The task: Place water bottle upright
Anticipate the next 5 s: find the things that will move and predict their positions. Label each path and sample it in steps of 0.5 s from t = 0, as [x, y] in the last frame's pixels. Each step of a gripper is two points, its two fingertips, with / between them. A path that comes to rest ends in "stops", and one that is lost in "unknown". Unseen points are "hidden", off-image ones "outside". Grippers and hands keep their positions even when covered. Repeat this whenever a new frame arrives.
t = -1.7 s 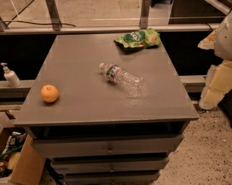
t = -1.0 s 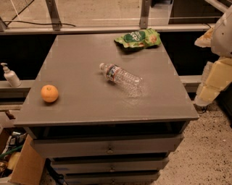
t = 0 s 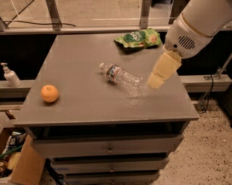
clear plastic water bottle: [123, 77] [123, 77] [123, 77] [123, 77] [123, 77] [123, 77] [123, 77] [123, 77] [123, 77] [125, 77] [125, 72]
robot gripper with yellow fingers: [150, 89]/[164, 45] [148, 88]/[163, 45] [134, 87]/[151, 45] [115, 85]/[132, 45] [105, 82]/[124, 47] [102, 79]/[123, 51] [100, 79]/[122, 54] [100, 81]/[120, 58] [104, 80]/[117, 63] [108, 79]/[116, 67] [108, 73]/[115, 61]

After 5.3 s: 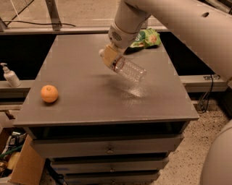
clear plastic water bottle: [124, 67] [120, 58] [117, 52] [115, 48] [114, 45] [114, 43] [113, 42] [113, 43] [113, 46] [114, 46] [114, 48]
robot gripper with yellow fingers: [107, 66]/[113, 55] [104, 55]/[109, 44] [102, 47]/[107, 37] [102, 42]/[106, 33] [105, 38]/[107, 30] [107, 35]/[109, 28] [108, 34]/[110, 27] [108, 35]/[111, 28] [110, 38]/[112, 30] [110, 39]/[112, 31] [111, 44]/[113, 34]

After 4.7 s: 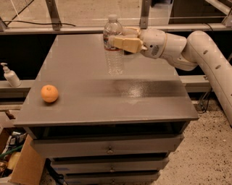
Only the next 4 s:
clear plastic water bottle: [114, 46] [114, 49] [115, 53] [117, 58] [118, 63] [119, 64] stops
robot gripper with yellow fingers: [110, 40]/[112, 31] [111, 45]/[113, 35] [112, 51]/[115, 39] [114, 55]/[117, 44] [116, 60]/[118, 48] [116, 62]/[118, 50] [117, 63]/[119, 49] [120, 67]/[120, 47] [128, 79]/[124, 39]

